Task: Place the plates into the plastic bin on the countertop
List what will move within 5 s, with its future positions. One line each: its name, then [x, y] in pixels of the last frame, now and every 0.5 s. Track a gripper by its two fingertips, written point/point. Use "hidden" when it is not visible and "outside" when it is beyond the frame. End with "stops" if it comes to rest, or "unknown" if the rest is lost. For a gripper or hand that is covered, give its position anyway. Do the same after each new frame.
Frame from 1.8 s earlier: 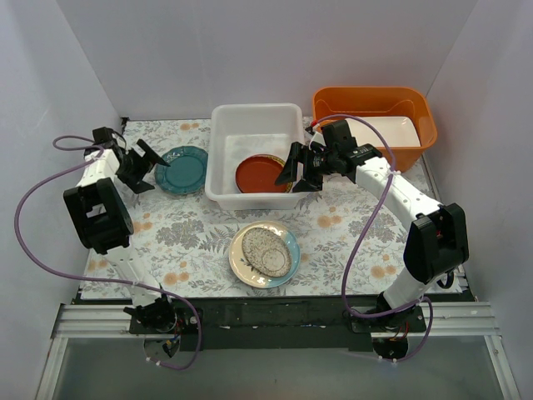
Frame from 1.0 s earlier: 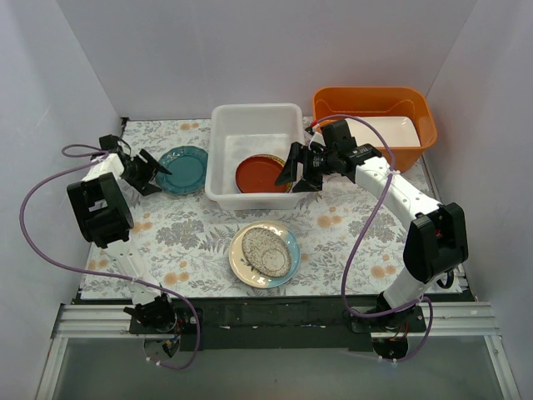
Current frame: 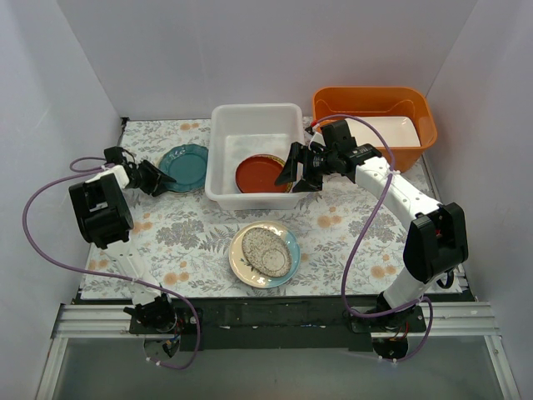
teal scalloped plate: [185, 168] [187, 166] [186, 165] [185, 162] [183, 159] [180, 158] [176, 150] [170, 142] [171, 128] [185, 135] [191, 139]
robot's left gripper: [172, 187]/[175, 181] [174, 185]/[176, 182] [174, 183]/[175, 181] [171, 173]/[172, 171] [167, 165]/[167, 164] [163, 162]/[163, 161] [157, 154]/[158, 152] [152, 150]/[153, 148] [149, 134]/[150, 132] [161, 147]/[162, 145] [165, 151]/[165, 149]
robot's right gripper: [276, 183]/[292, 190] [276, 183]/[292, 189] [276, 183]/[292, 189] [276, 183]/[292, 189] [276, 183]/[292, 189] [276, 183]/[292, 190] [276, 183]/[292, 189] [276, 183]/[292, 189] [283, 188]/[300, 194] [293, 203]/[310, 208] [296, 208]/[313, 211]

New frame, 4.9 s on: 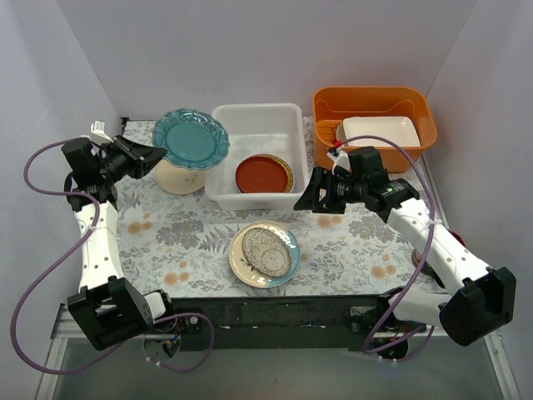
teal scalloped plate: [191, 139] [192, 141] [206, 149] [228, 159] [241, 165] [254, 169] [258, 170] [261, 171] [256, 173] stops
robot's left gripper: [165, 150]/[165, 149] [165, 152]/[166, 150] [182, 156]/[183, 155] [204, 163]/[205, 162] [220, 168]/[221, 167] [234, 171]/[235, 169] [238, 174]/[239, 173] [240, 178]/[241, 177] [230, 178]/[245, 166] [215, 166]/[236, 150] [191, 161]/[214, 145]

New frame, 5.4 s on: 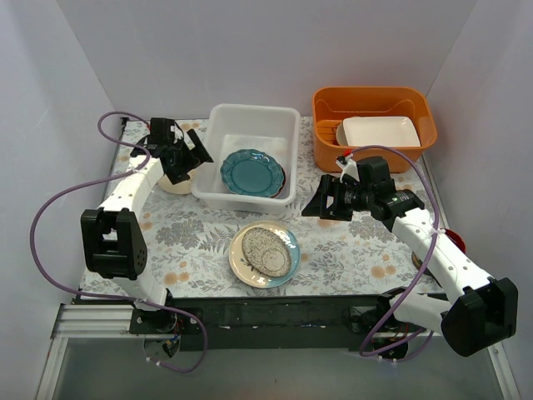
teal scalloped plate: [252, 173] [267, 171] stops
cream and green plate with sprig: [182, 171] [183, 171] [185, 170] [185, 170] [185, 170] [185, 170] [185, 170] [185, 170] [184, 179] [183, 195] [177, 204]
white plastic bin: [249, 157] [262, 156] stops
red plate: [259, 177] [273, 173] [273, 173] [273, 173] [273, 173] hidden hidden hidden hidden hidden hidden
robot's left gripper: [190, 176]/[212, 160] [214, 179]/[235, 164] [191, 177]/[213, 161] [179, 180]/[198, 161] [162, 191]/[179, 170] [155, 200]/[169, 178] [157, 199]/[166, 185] [162, 187]/[163, 185] [161, 194]/[161, 193] [158, 215]/[159, 214] [146, 228]/[147, 227]
robot's right gripper: [302, 212]/[320, 215] [302, 211]/[319, 214] [303, 212]/[320, 215] [303, 212]/[319, 215] [294, 198]/[311, 202] [271, 192]/[288, 194] [251, 188]/[268, 188] [251, 188]/[268, 189] [250, 192]/[268, 192] [233, 208]/[251, 206] [215, 228]/[232, 224]

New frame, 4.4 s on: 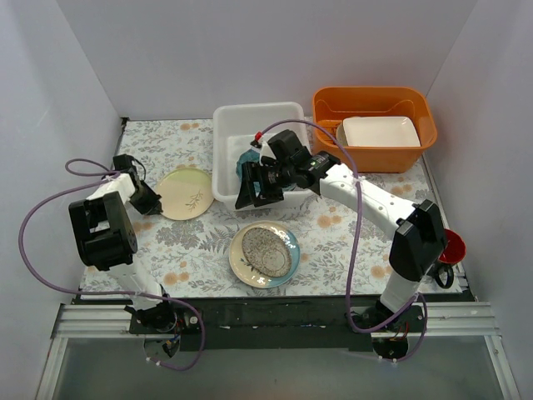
cream and green plate with sprig: [184, 193] [178, 202] [172, 212] [175, 215] [174, 215] [173, 215] [174, 215] [176, 215] [182, 218] [188, 220] [190, 220]
robot's left gripper: [159, 213]/[160, 212] [149, 228]/[150, 227] [143, 229]/[144, 228] [150, 235]/[151, 234] [139, 238]/[157, 224] [134, 209]/[156, 191] [145, 206]/[165, 189] [148, 203]/[167, 187] [155, 205]/[174, 190] [161, 210]/[180, 196] [161, 213]/[181, 200]
robot's right gripper: [236, 207]/[254, 205] [217, 225]/[235, 221] [207, 240]/[225, 235] [207, 241]/[224, 236] [198, 237]/[216, 231] [191, 232]/[211, 227] [186, 237]/[205, 235] [184, 239]/[203, 242] [188, 240]/[203, 248] [193, 234]/[208, 244] [200, 232]/[217, 240]

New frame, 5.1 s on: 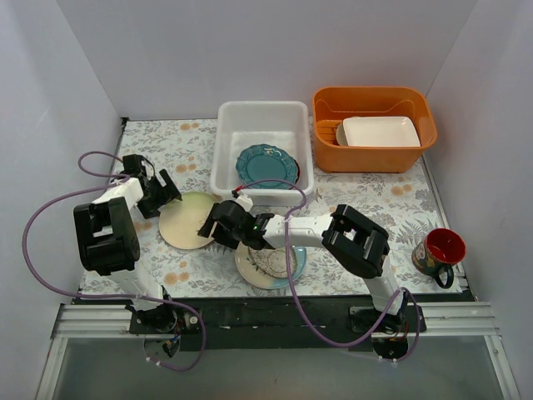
cream and green plate with sprig: [191, 220] [192, 220] [193, 220] [190, 216] [188, 211] [188, 210] [189, 212] [190, 223] [187, 229] [185, 233] [182, 241]
speckled oval plate: [272, 253] [276, 254] [279, 255] [280, 255] stops
robot's left gripper: [161, 213]/[181, 200] [165, 215]/[184, 202] [164, 215]/[183, 203] [156, 205]/[178, 191] [162, 195]/[183, 183] [166, 181]/[187, 169] [178, 184]/[200, 176] [176, 202]/[201, 196] [174, 205]/[199, 198] [175, 206]/[199, 199] [178, 213]/[202, 205]

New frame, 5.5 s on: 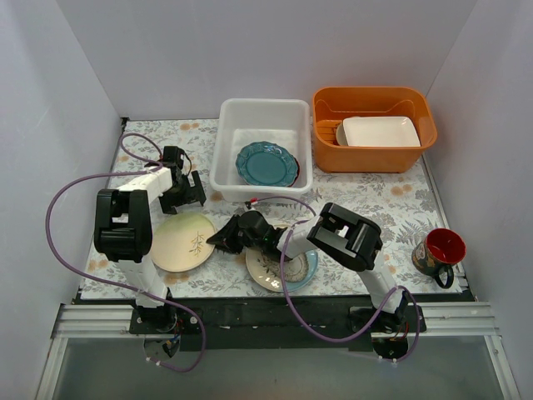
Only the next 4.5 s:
cream and green plate with sprig: [183, 242] [187, 244] [201, 233] [206, 229] [201, 235] [219, 239] [229, 241] [240, 215] [254, 185] [265, 159]
speckled oval plate: [284, 258] [286, 258] [294, 259] stops
cream and blue plate: [282, 258] [284, 259] [291, 260] stops
robot's left gripper: [178, 215]/[203, 206] [173, 220]/[198, 210] [159, 211]/[183, 195] [163, 208]/[185, 191] [161, 209]/[183, 190] [165, 205]/[186, 186] [165, 207]/[186, 189] [167, 214]/[189, 196] [167, 215]/[190, 198] [169, 218]/[192, 201]
robot's right gripper: [209, 239]/[211, 241] [214, 240]/[217, 241] [225, 233]/[227, 235] [229, 230]/[232, 231] [225, 234]/[227, 235] [243, 237]/[246, 238] [253, 240]/[255, 241] [263, 213]/[266, 214] [291, 173]/[294, 175] [290, 155]/[292, 157]

